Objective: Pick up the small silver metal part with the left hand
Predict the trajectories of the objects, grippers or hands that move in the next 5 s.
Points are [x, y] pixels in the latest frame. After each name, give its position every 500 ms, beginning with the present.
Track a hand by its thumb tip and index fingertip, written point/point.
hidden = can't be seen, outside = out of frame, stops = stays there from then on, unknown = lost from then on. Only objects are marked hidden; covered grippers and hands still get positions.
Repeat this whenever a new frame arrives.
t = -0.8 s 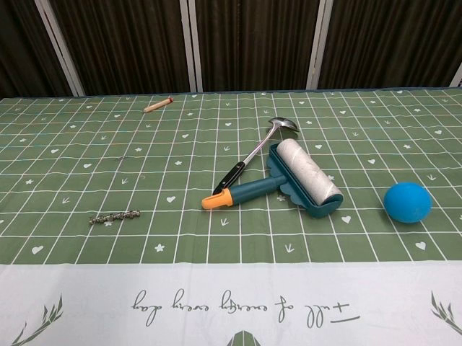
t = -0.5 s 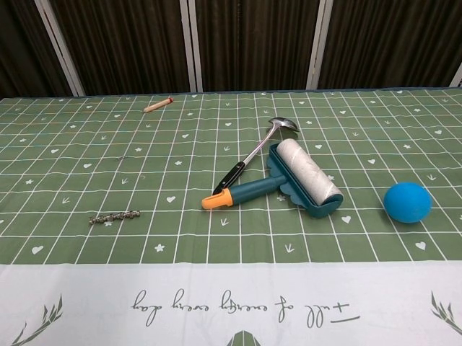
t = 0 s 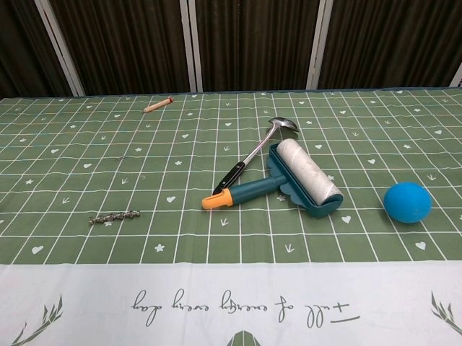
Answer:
small silver metal part: [115, 217] [115, 217] [115, 217] [115, 217] [115, 217] [116, 217] [129, 206] [144, 173] [141, 139] [127, 125] [121, 127]
left robot hand: outside outside [122, 208]/[125, 192] [134, 213]/[136, 201] [135, 217]/[135, 207] [134, 219]/[135, 210] [144, 203]/[144, 194] [151, 163]/[151, 156] [144, 126]/[143, 120] [130, 112]/[128, 106] [124, 115]/[122, 110]

